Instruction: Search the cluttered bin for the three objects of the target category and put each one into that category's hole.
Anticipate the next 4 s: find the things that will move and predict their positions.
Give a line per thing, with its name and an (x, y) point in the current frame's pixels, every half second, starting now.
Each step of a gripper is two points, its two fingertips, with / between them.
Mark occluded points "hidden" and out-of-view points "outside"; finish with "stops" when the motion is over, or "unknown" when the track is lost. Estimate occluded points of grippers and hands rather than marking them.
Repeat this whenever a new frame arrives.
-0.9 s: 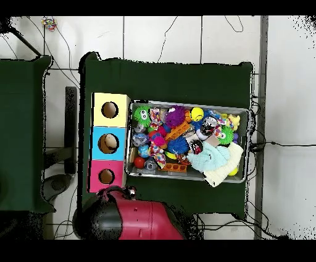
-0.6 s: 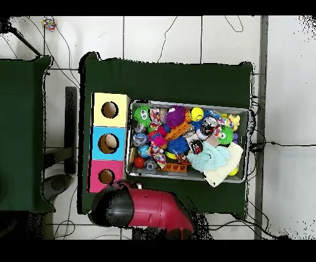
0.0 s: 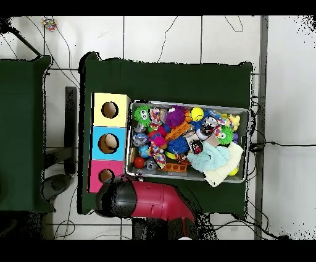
gripper: (127, 180)/(137, 179) (126, 179)/(137, 178) (124, 177)/(135, 176) (127, 176)/(138, 175) (141, 174)/(152, 173) (142, 170)/(153, 169) (127, 172)/(137, 170) (128, 173)/(138, 170) (137, 167)/(147, 165)

